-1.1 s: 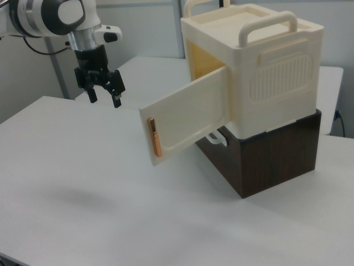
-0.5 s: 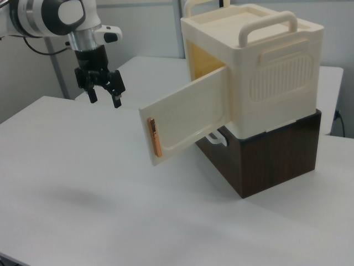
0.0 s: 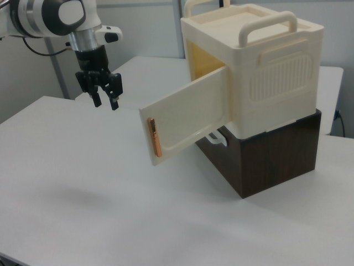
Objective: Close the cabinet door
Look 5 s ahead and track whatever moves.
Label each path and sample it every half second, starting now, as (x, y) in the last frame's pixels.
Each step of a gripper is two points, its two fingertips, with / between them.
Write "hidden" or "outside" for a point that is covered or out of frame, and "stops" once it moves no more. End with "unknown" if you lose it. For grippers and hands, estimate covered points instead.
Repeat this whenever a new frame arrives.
cream cabinet door with copper handle: (188, 115) (188, 115) (188, 115) (188, 115) (188, 115) (188, 115) (186, 103) (184, 90) (195, 85) (207, 79) (208, 79)
gripper: (116, 109)/(100, 106) (110, 109)/(109, 109) (120, 84)/(120, 84) (145, 72)/(145, 72) (173, 85)/(173, 85) (182, 104)/(181, 104) (179, 107)/(179, 107) (180, 78)/(180, 78) (193, 80)/(192, 80) (177, 82)/(177, 82) (179, 67)/(179, 67)

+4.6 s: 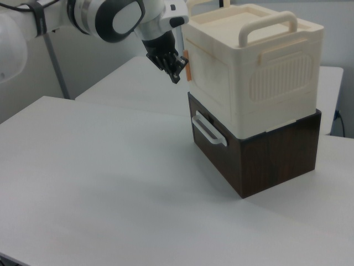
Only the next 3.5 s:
gripper: (177, 82)/(177, 82) (181, 64)/(181, 64) (197, 57)/(196, 57) (199, 57)/(199, 57) (162, 99)/(161, 99) (109, 109)/(109, 109) (110, 117)/(101, 115) (123, 115)/(99, 111)

